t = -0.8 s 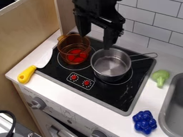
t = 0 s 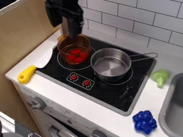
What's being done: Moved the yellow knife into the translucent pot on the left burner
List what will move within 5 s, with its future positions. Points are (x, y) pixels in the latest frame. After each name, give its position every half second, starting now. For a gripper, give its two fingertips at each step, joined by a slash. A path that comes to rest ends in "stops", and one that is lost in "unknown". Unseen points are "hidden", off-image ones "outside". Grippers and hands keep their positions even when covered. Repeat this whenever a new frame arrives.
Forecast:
yellow-handled toy knife: (36, 66) (36, 66) (36, 66) (36, 66) (36, 66) (36, 66) (36, 66) (34, 70) (32, 68) (31, 58) (41, 43)
black robot gripper: (55, 27)/(73, 38) (38, 32)/(54, 45) (22, 38)/(35, 52) (23, 51)/(37, 65) (24, 64)/(38, 79) (23, 73)/(33, 82) (25, 72)/(31, 78) (24, 73)/(30, 80) (22, 69)/(28, 77) (19, 60)/(26, 67) (31, 44)/(37, 51)

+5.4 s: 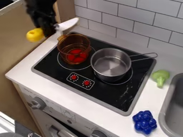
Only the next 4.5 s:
yellow-handled toy knife: (52, 30) (66, 29) (80, 28) (83, 31) (80, 35) (77, 40) (75, 42) stops
black robot gripper: (43, 31)/(49, 37) (57, 31)/(63, 37) (71, 31)/(78, 37) (76, 32)/(86, 38) (75, 33)/(88, 40) (73, 34)/(91, 41) (75, 37)/(95, 46) (82, 39)/(105, 47) (91, 37)/(116, 45) (98, 36)/(125, 44)

